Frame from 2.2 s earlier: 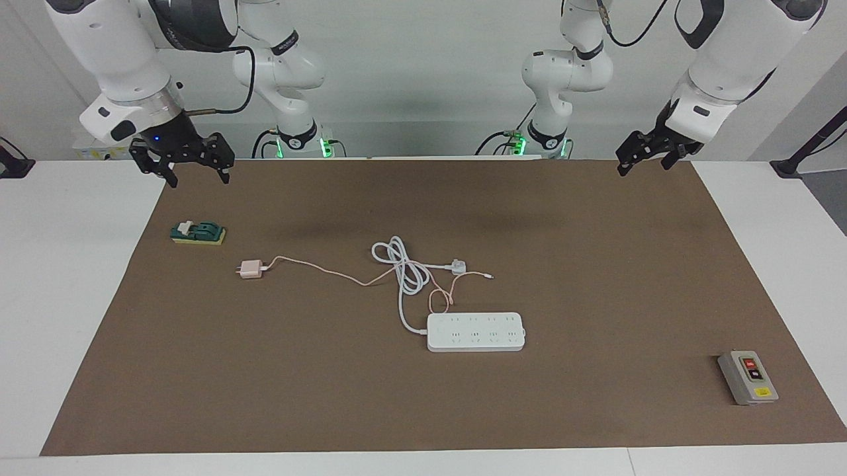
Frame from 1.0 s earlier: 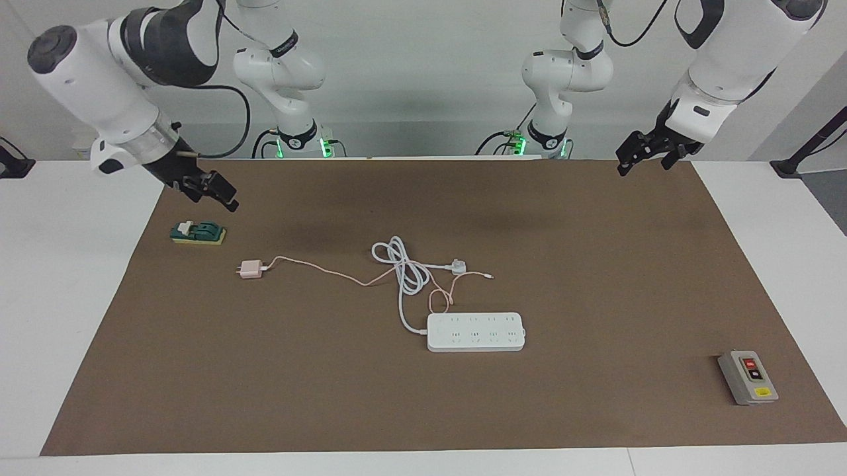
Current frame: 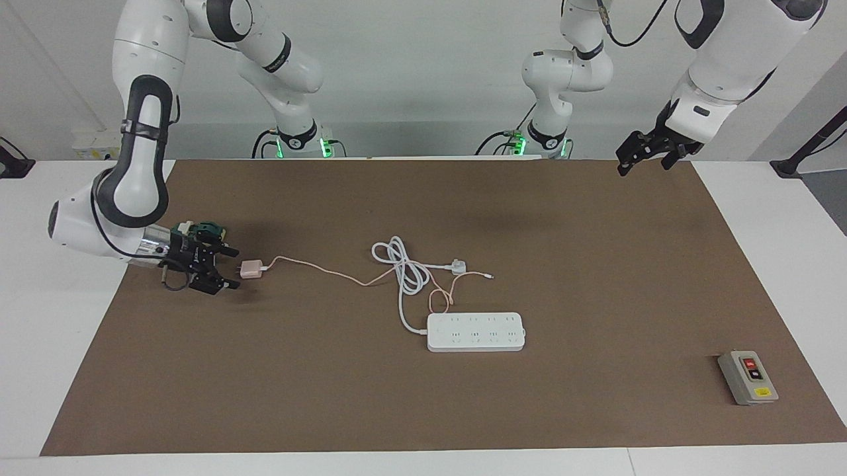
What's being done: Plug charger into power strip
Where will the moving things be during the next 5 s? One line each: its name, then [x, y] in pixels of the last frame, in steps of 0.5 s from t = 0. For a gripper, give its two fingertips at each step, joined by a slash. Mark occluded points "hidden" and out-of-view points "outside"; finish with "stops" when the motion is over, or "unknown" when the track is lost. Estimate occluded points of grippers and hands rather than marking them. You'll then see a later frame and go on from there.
pink charger with cable: [250, 268] [250, 268] [250, 268] [251, 269] [254, 270] [266, 268] [331, 249] [420, 223] [465, 222] [490, 225] [492, 226]
robot's left gripper: [624, 171]/[664, 165] [624, 171]/[664, 165] [624, 171]/[664, 165] [624, 171]/[664, 165] [624, 171]/[664, 165] [629, 174]/[668, 168] [627, 192]/[649, 194] [601, 208]/[607, 225] [565, 219]/[559, 243] [534, 213]/[527, 241] [513, 212]/[505, 237]
robot's right gripper: [237, 256]/[238, 286] [247, 259]/[249, 289] [250, 257]/[252, 287] [252, 260]/[254, 286] [255, 266]/[256, 281] [266, 265]/[268, 281] [326, 242]/[330, 259] [419, 219]/[423, 236] [470, 215]/[474, 231] [485, 221]/[489, 238] [487, 220]/[491, 237]

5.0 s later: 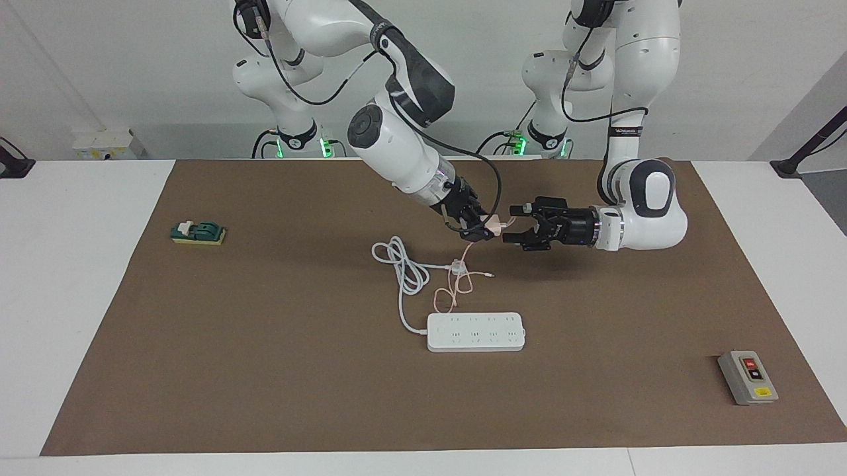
pink charger with cable: [492, 226] [492, 226] [492, 226] [493, 226] [499, 229] [525, 242] [559, 267] [561, 301] [532, 312] [511, 305] [513, 302]
robot's left gripper: [513, 212]/[505, 237] [500, 213]/[495, 238] [494, 215]/[490, 237] [490, 218]/[488, 227] [493, 218]/[491, 227] [526, 232]/[526, 241] [556, 256]/[562, 264] [568, 299]/[579, 309] [531, 309]/[538, 320] [511, 300]/[515, 311] [517, 295]/[522, 306]
robot's right gripper: [487, 220]/[491, 237] [487, 220]/[491, 237] [487, 220]/[491, 237] [487, 220]/[491, 237] [485, 217]/[488, 242] [470, 219]/[471, 256] [400, 226]/[400, 265] [319, 217]/[331, 248] [252, 200]/[285, 214] [210, 181]/[257, 181] [199, 165]/[247, 165]

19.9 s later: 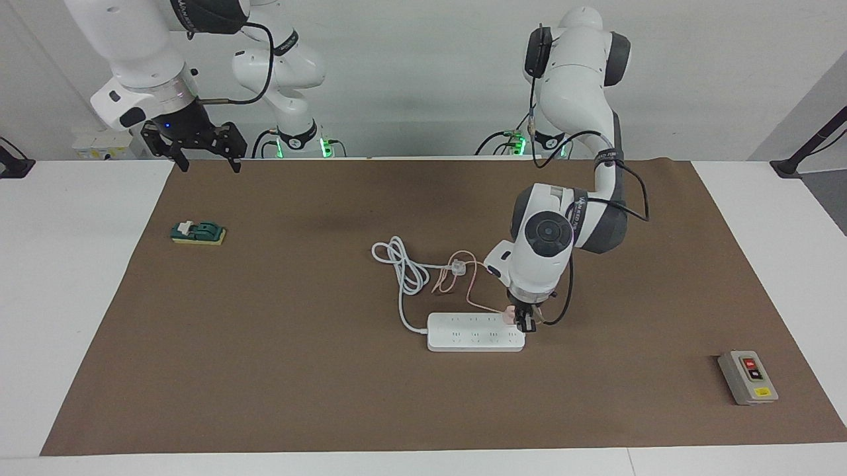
robot's left gripper: [516, 309]/[519, 321] [515, 310]/[519, 322] [515, 310]/[519, 322] [515, 309]/[518, 321] [516, 310]/[519, 322] [516, 310]/[519, 322] [516, 306]/[520, 326] [538, 320]/[545, 356] [561, 307]/[575, 344] [573, 232]/[602, 266] [612, 189]/[660, 206]

